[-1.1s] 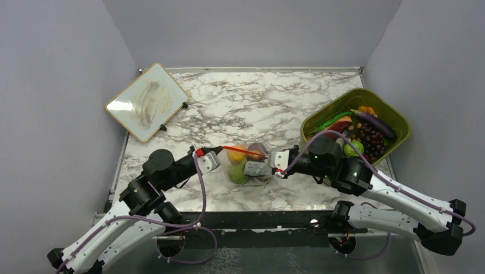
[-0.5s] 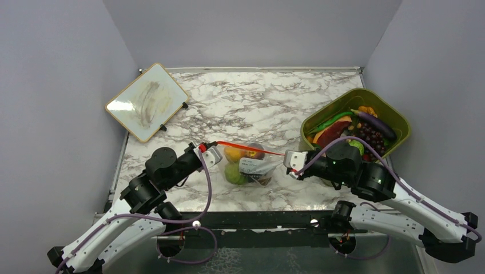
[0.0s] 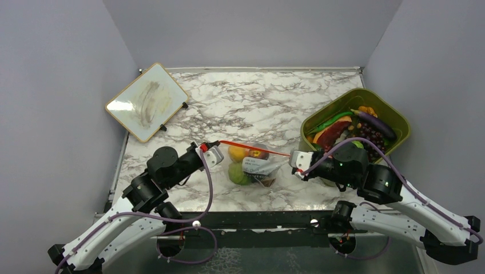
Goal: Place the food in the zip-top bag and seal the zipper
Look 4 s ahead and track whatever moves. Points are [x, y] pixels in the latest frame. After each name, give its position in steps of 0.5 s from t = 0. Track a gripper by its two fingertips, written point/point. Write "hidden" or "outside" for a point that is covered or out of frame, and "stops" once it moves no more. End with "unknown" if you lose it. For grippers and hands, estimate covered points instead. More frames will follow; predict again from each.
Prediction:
clear zip-top bag of food with red zipper: [252, 163] [249, 151] [246, 137] [247, 126] [246, 122] [250, 117] stops
robot's left gripper: [218, 141]/[218, 141] [219, 134]/[219, 134] [213, 106]/[226, 113] [211, 104]/[227, 111] [212, 113]/[228, 119] [225, 118]/[239, 124] [211, 109]/[232, 119] [206, 114]/[227, 122] unknown
robot's right gripper: [291, 154]/[291, 153] [275, 144]/[276, 142] [273, 114]/[273, 113] [273, 104]/[274, 103] [265, 102]/[275, 89] [278, 110]/[296, 92] [294, 114]/[316, 104] [300, 125]/[320, 121] unknown

